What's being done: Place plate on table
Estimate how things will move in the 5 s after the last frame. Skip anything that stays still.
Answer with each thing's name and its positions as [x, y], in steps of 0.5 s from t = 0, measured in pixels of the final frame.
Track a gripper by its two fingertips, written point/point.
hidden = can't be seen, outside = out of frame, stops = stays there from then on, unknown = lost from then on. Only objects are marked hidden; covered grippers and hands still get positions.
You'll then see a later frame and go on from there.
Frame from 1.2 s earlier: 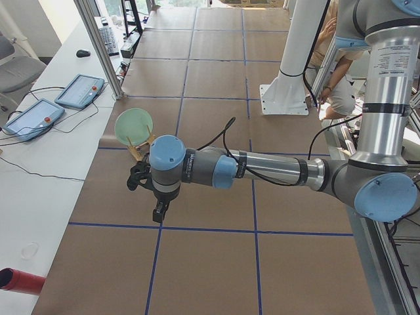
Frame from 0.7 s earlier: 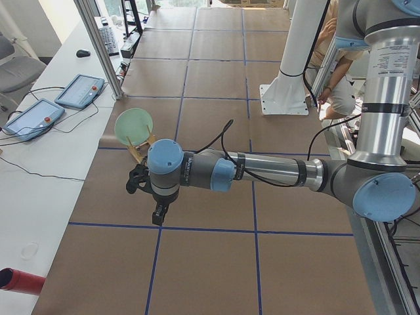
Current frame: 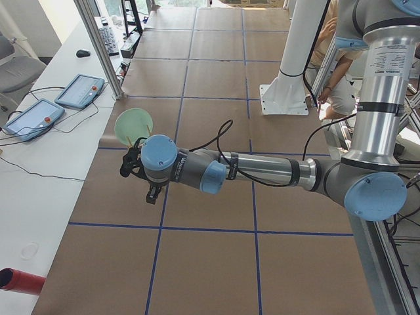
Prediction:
pale green plate: [134, 127] [134, 127] [134, 127] [134, 127] [134, 127] [133, 122] [131, 108] [129, 94] [148, 90] [181, 97] [200, 110]
black robot gripper: [150, 203]/[152, 200] [140, 180]/[143, 177] [130, 156]/[134, 154] [122, 137]/[127, 135] [121, 132]/[125, 130] [121, 122]/[123, 121] [120, 105]/[123, 103] [120, 87]/[123, 85] [140, 79]/[142, 78] [173, 83]/[175, 81] [193, 100]/[194, 97]

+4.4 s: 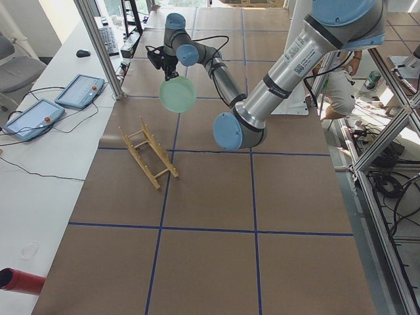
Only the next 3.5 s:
pale green plate: [178, 94] [197, 108] [214, 121] stops
black robot gripper: [170, 80]/[172, 78] [190, 97]/[191, 94] [207, 112]/[208, 109] [195, 106]/[197, 102] [153, 123]/[153, 119] [155, 162]/[155, 159] [165, 206]/[166, 202] [171, 232]/[172, 228]

